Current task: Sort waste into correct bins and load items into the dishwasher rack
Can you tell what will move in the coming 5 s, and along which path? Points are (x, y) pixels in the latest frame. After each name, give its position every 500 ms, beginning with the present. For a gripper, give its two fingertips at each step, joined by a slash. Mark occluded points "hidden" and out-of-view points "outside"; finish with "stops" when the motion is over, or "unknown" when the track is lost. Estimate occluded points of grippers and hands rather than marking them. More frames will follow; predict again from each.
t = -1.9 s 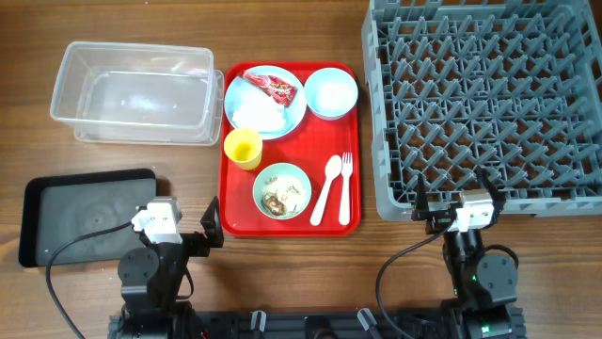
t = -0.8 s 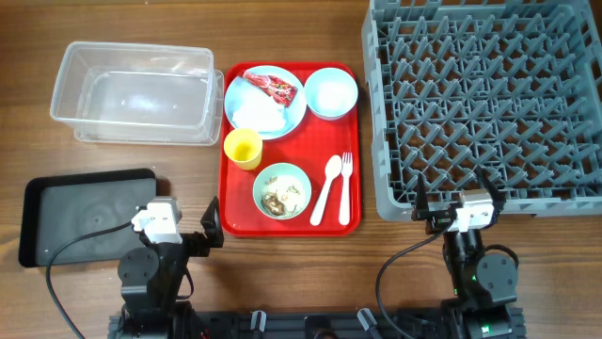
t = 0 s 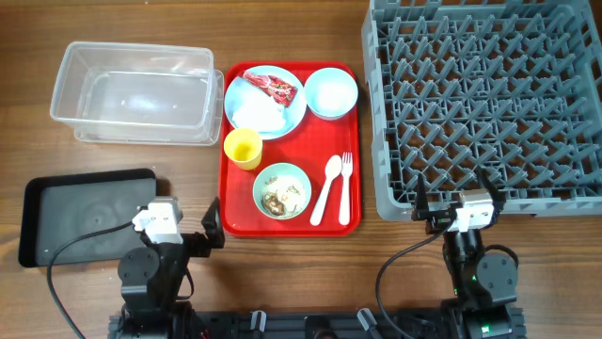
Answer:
white crumpled napkin: (259, 113) (259, 113) (259, 113) (259, 113) hidden hidden hidden hidden (213, 59) (139, 77) (165, 94)
robot's left gripper: (170, 200)/(216, 200) (193, 190)/(233, 197) (170, 152)/(219, 156) (231, 87)/(282, 104) (260, 93)/(303, 111) (258, 99)/(297, 114) (267, 109)/(281, 114) (265, 108)/(265, 108) (231, 54)/(231, 54) (155, 70)/(155, 70) (152, 87)/(183, 83)

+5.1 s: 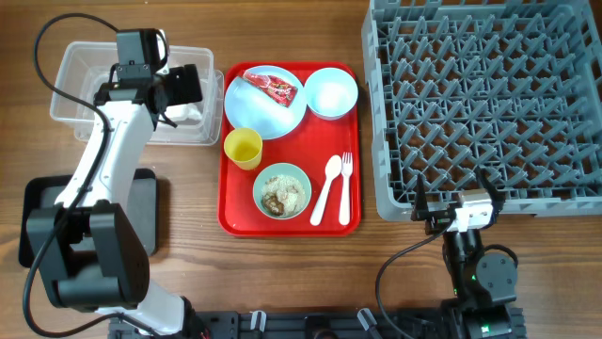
robot's left gripper: (149, 88)/(194, 82) (202, 49)/(253, 54) (248, 45)/(295, 55) (255, 69)/(296, 78) (253, 81)/(292, 89) (268, 85)/(278, 87) (267, 87)/(277, 89) (260, 87)/(276, 93) (265, 93)/(284, 106) (267, 89)/(287, 105) (269, 88)/(287, 103)

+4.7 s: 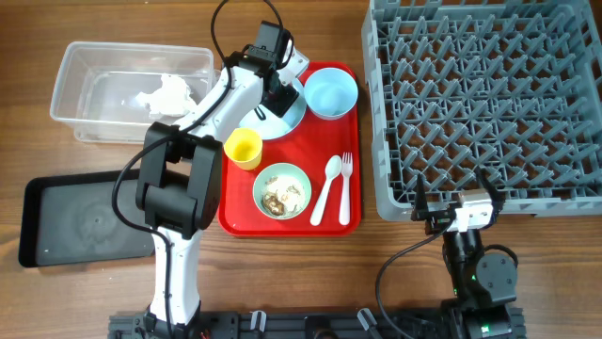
red wrapper: hidden hidden hidden (261, 103) (262, 98) (260, 98) (258, 101) (259, 100) (262, 99) (262, 97) (259, 90)
robot's left gripper: (268, 87)/(287, 103) (269, 90)/(287, 105) (275, 95)/(284, 103) (277, 99)/(277, 99) (274, 87)/(274, 87) (264, 54)/(264, 54) (245, 74)/(282, 96) (239, 88)/(272, 105) (249, 98)/(269, 108) (259, 103)/(259, 103) (257, 96)/(257, 96)

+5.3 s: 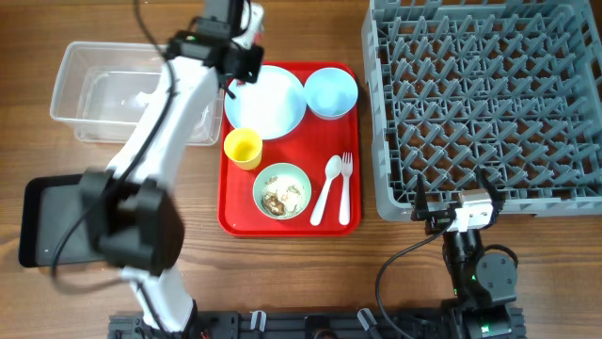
red wrapper: (247, 59) (172, 73) (150, 88) (155, 88) (160, 89) stops
robot's left gripper: (244, 58)/(244, 58) (164, 56)/(164, 56) (152, 91)/(153, 90) (141, 96)/(173, 89) (137, 73)/(171, 67) (186, 123)/(235, 131) (231, 191)/(274, 198) (243, 195)/(281, 198) (251, 199)/(273, 200) (253, 196)/(277, 196) (253, 188)/(276, 189)

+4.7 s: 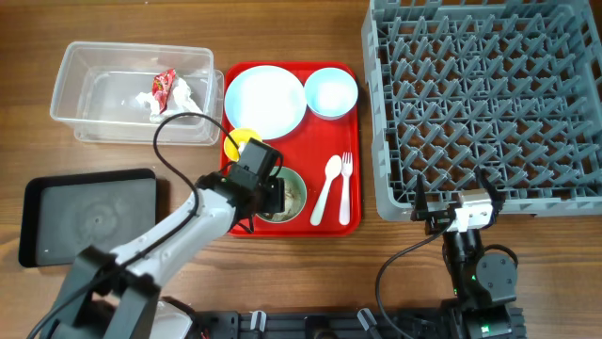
green bowl: (277, 195) (280, 194) (284, 195) (285, 194) (274, 187) (230, 175) (168, 171) (108, 193) (80, 206) (65, 210) (51, 213)
rice and food scraps: (278, 199) (281, 198) (285, 198) (286, 198) (274, 190) (230, 179) (169, 176) (116, 195) hidden hidden hidden
robot's left gripper: (252, 194)/(280, 194) (251, 190)/(274, 191) (256, 194)/(264, 195) (260, 194)/(260, 194) (242, 184)/(242, 184) (208, 187)/(208, 187) (128, 185)/(128, 185) (76, 224)/(76, 224) (44, 238)/(44, 238) (34, 231)/(34, 231) (30, 214)/(30, 214)

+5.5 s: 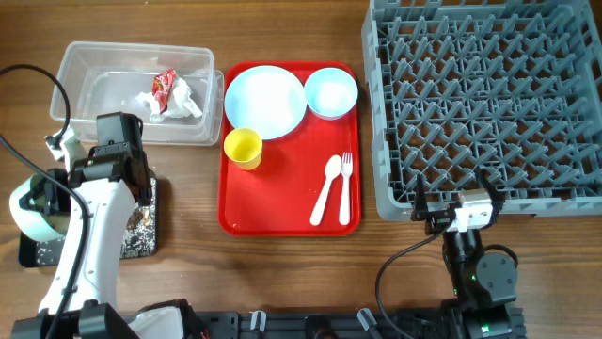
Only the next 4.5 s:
green bowl: (40, 208) (49, 203) (64, 196) (73, 192) (82, 179) (95, 139) (167, 93) (269, 90) (330, 131) (321, 169)
robot's left gripper: (21, 205)/(21, 205) (34, 190)/(34, 190) (56, 176)/(56, 176) (63, 172)/(63, 172) (73, 166)/(73, 166) (85, 132)/(85, 132) (145, 85)/(145, 85) (251, 87)/(251, 87) (310, 131)/(310, 131) (292, 159)/(292, 159)

